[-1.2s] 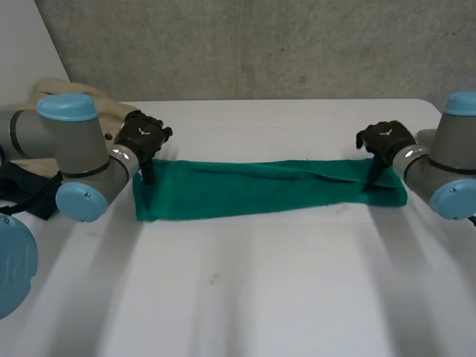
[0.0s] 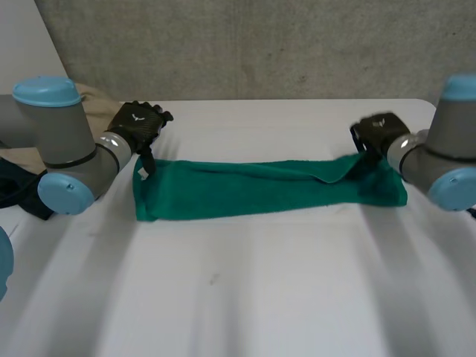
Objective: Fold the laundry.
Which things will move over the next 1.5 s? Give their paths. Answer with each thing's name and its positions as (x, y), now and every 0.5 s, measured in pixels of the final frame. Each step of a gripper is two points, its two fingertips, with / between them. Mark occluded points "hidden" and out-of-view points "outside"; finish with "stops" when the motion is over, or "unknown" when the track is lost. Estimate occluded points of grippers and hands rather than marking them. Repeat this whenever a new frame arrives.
green towel: (266, 187) (280, 139) (275, 71) (258, 117)
left gripper: (151, 174)/(152, 161) (175, 176)/(178, 168) outside (111, 202)/(115, 196)
right gripper: (367, 161)/(364, 156) outside outside (385, 198)/(381, 192)

